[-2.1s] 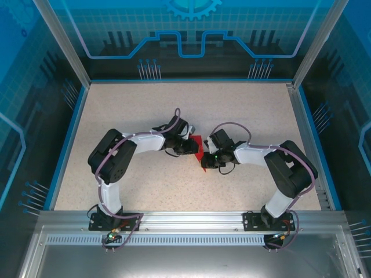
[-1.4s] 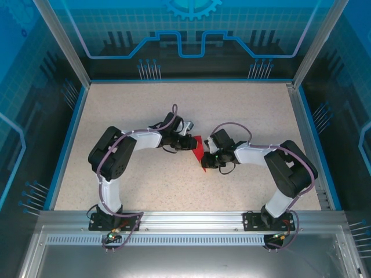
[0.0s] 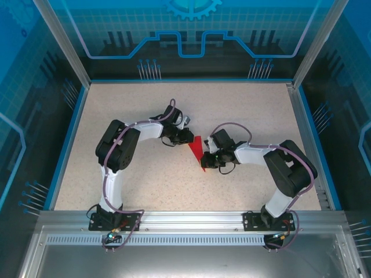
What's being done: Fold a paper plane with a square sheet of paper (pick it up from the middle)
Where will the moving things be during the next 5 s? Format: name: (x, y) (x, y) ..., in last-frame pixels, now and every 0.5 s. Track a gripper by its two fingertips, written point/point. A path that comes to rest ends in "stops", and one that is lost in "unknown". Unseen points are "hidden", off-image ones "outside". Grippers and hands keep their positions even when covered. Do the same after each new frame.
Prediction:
red paper plane: (197, 148) (196, 147) (196, 147) (196, 147) (196, 147) (196, 147) (196, 148) (197, 148) (197, 149) (198, 148) (205, 147)
robot's left gripper: (190, 142)/(192, 141) (187, 138)/(190, 137) (178, 133)/(180, 133) (197, 150)/(198, 150) (198, 155)/(199, 154) (191, 143)/(192, 142) (180, 132)/(182, 131) (180, 133)/(189, 131) (189, 152)/(200, 150) (190, 152)/(192, 151) (203, 141)/(204, 141)
robot's right gripper: (202, 165)/(202, 165) (202, 165)/(202, 165) (202, 165)/(202, 165) (202, 165)/(202, 165) (202, 165)/(202, 165) (202, 165)/(202, 165) (202, 165)/(203, 166) (209, 146)/(221, 147) (222, 157)/(237, 161) (222, 159)/(236, 163) (223, 156)/(238, 160)

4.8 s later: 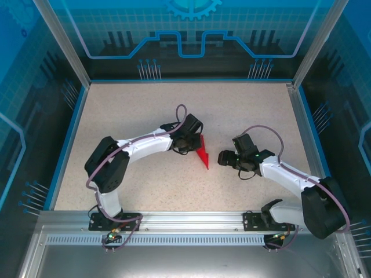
red paper plane: (199, 147) (214, 147) (210, 153) (209, 153) (207, 153) (206, 154) (205, 155) (202, 148) (198, 139) (196, 134) (196, 134)
robot's left gripper: (196, 146)/(196, 146) (207, 145)/(207, 145) (204, 153)/(204, 152) (201, 154)/(202, 154) (201, 154)/(202, 154) (201, 155)/(201, 155) (191, 154)/(195, 153) (178, 154)/(187, 151) (153, 157)/(170, 151) stops
robot's right gripper: (222, 159)/(236, 163) (223, 151)/(236, 155) (214, 158)/(222, 161) (206, 157)/(213, 159) (202, 159)/(210, 161) (206, 161)/(211, 162) (205, 161)/(209, 161) (206, 159)/(207, 159) (199, 142)/(200, 141) (197, 140)/(200, 139) (196, 139)/(201, 139)

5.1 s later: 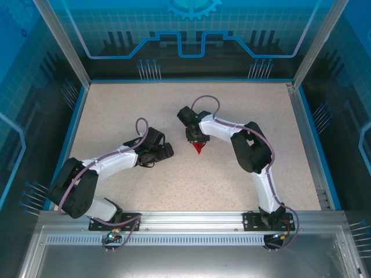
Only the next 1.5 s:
robot's left gripper: (152, 158)/(168, 152) (143, 144)/(162, 137) (111, 134)/(131, 127) (113, 137)/(132, 133)
robot's right gripper: (196, 139)/(200, 139) (196, 118)/(212, 119) (249, 125)/(270, 131) (252, 130)/(273, 134)

